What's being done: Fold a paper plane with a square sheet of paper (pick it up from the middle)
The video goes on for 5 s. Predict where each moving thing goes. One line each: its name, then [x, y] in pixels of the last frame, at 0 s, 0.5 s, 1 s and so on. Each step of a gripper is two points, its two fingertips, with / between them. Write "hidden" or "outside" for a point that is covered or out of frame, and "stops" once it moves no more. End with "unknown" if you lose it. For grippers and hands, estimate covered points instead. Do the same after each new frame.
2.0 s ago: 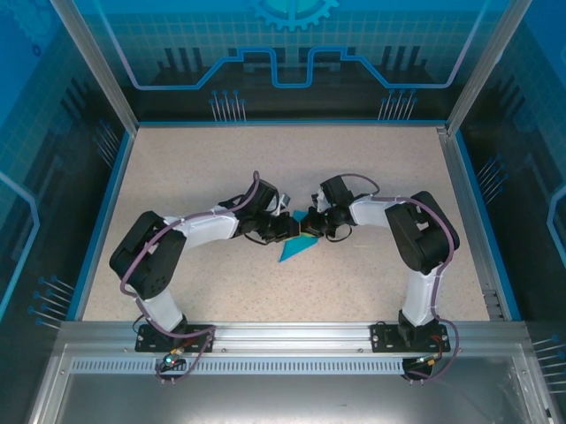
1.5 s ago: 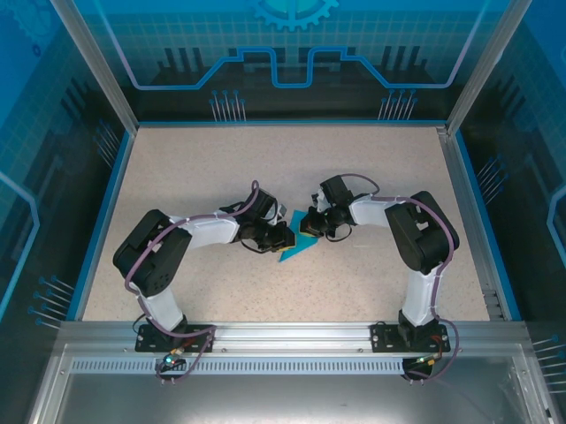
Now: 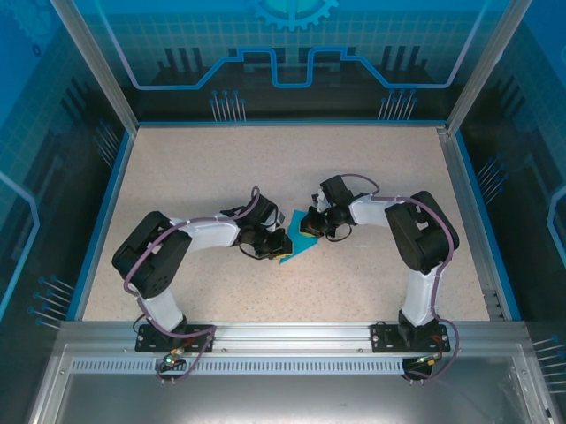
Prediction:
robot's left gripper: [288, 255]/[291, 254] [285, 255]/[287, 255] [285, 256]/[286, 256] [285, 257]/[286, 257] [285, 257]/[286, 257] [286, 257]/[286, 257] [285, 256]/[285, 256] [282, 261]/[282, 261] [278, 265]/[278, 265] [287, 254]/[287, 254] [285, 257]/[285, 257]
robot's right gripper: [301, 232]/[301, 232] [301, 232]/[301, 232] [301, 232]/[301, 232] [300, 226]/[301, 227] [289, 239]/[290, 239] [291, 248]/[292, 248] stops

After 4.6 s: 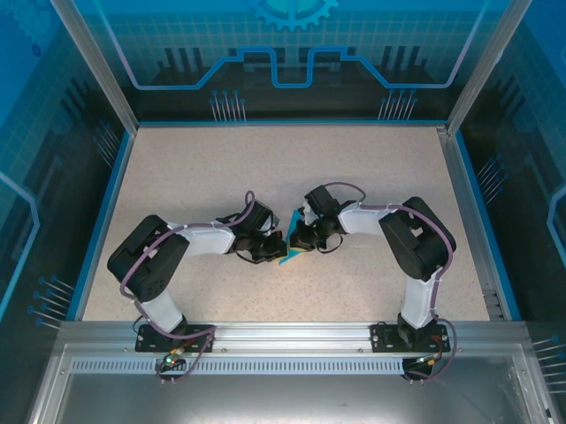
robot's left gripper: [286, 256]/[286, 256] [284, 257]/[284, 257] [284, 257]/[284, 257] [284, 258]/[284, 258] [289, 246]/[292, 246] [292, 243]/[293, 242] [288, 245]/[289, 245] stops
robot's right gripper: [291, 248]/[292, 248] [292, 247]/[292, 247] [301, 235]/[302, 235] [306, 224]/[307, 224] [307, 217]/[309, 218] [303, 226]/[305, 227] [294, 228]/[296, 229] [293, 232]/[295, 232] [299, 229]/[300, 230] [319, 207]/[320, 207] [297, 229]/[297, 229]

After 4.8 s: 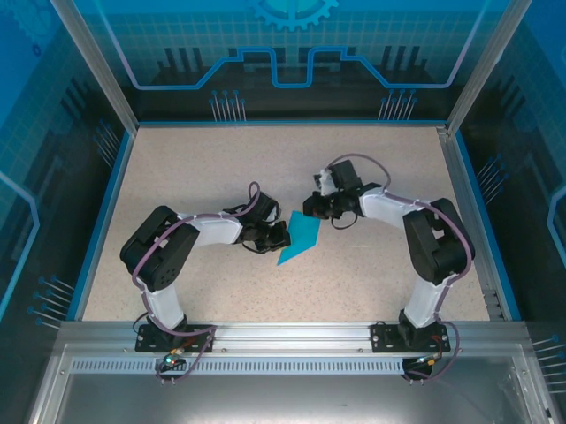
folded blue paper: [300, 234] [300, 234] [300, 234] [300, 234] [299, 234] [298, 234] [296, 214] [293, 190] [294, 187] [291, 194] [268, 191]
robot's left gripper: [288, 245]/[288, 245] [288, 245]/[288, 245] [288, 245]/[288, 245] [282, 220]/[293, 215] [251, 233]/[268, 222] [245, 231]/[266, 217] [250, 229]/[269, 212] [273, 210]/[282, 193] [285, 202]/[288, 194] [285, 205]/[285, 204] [266, 203]/[267, 203]
robot's right gripper: [303, 212]/[304, 212] [302, 230]/[302, 231] [323, 209]/[325, 210] [310, 216]/[319, 220] [302, 227]/[310, 231] [297, 228]/[302, 231] [292, 214]/[293, 214] [295, 179]/[296, 181] [294, 176]/[294, 178] [294, 184]/[297, 191] [309, 179]/[329, 193]

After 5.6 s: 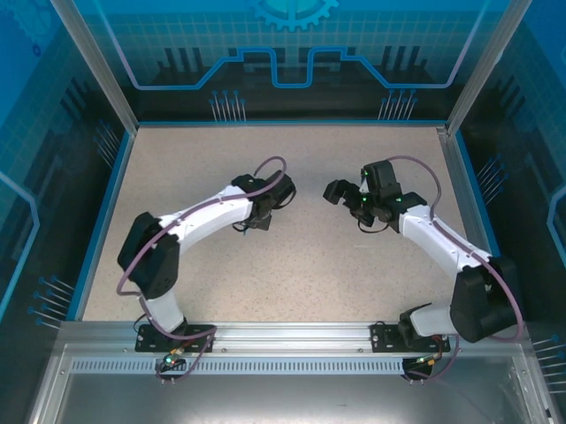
folded blue paper: [256, 204] [270, 219] [270, 219] [270, 220] [270, 221] [279, 229] [284, 231] stops
robot's left gripper: [246, 218]/[247, 218] [267, 221]/[282, 224] [243, 215]/[267, 208] [216, 228]/[237, 212] [216, 230]/[237, 213] [221, 227]/[242, 210] [231, 228]/[250, 211] [247, 236]/[264, 221] [260, 240]/[276, 227] [268, 239]/[280, 230] [272, 239]/[279, 234]
robot's right gripper: [328, 195]/[351, 211] [338, 205]/[363, 219] [287, 219]/[316, 224] [254, 230]/[265, 232] [259, 240]/[270, 240] [282, 249]/[295, 246] [280, 235]/[291, 237] [284, 237]/[294, 241] [287, 233]/[295, 239] stops

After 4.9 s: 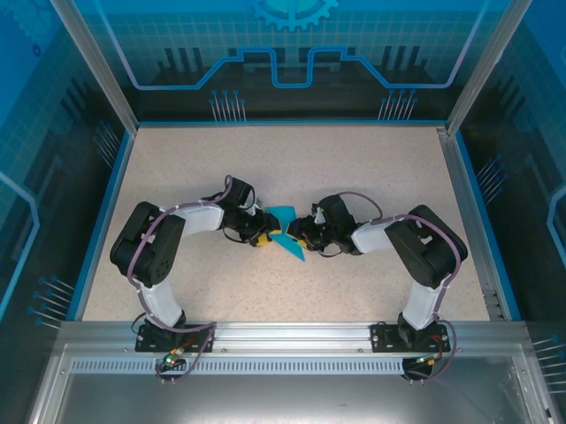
robot's left gripper: [271, 240]/[280, 233] [278, 235]/[279, 235] [281, 233]/[282, 233] [281, 234]/[281, 234] [279, 231]/[283, 229] [261, 214]/[273, 206] [260, 224]/[270, 217] [269, 226]/[277, 220] [274, 233]/[281, 228] [279, 234]/[286, 230] [282, 233]/[289, 228]
robot's right gripper: [287, 233]/[295, 239] [290, 231]/[306, 236] [290, 243]/[301, 235] [286, 247]/[295, 237] [289, 241]/[293, 237] [295, 243]/[298, 241] [289, 240]/[291, 239] stops

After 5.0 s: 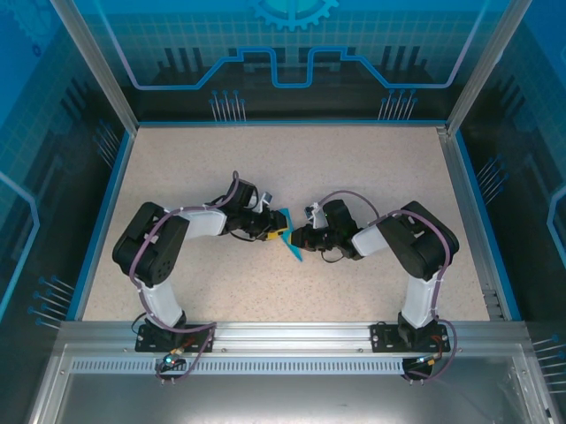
robot's right gripper: [289, 241]/[289, 241] [288, 240]/[289, 241] [288, 240]/[289, 241] [288, 241]/[290, 242] [290, 244]/[292, 245] [292, 245]/[293, 245] [292, 245]/[293, 245] [295, 250]/[297, 251] [297, 251]/[300, 251] [285, 239]/[288, 239] [291, 250]/[294, 250]

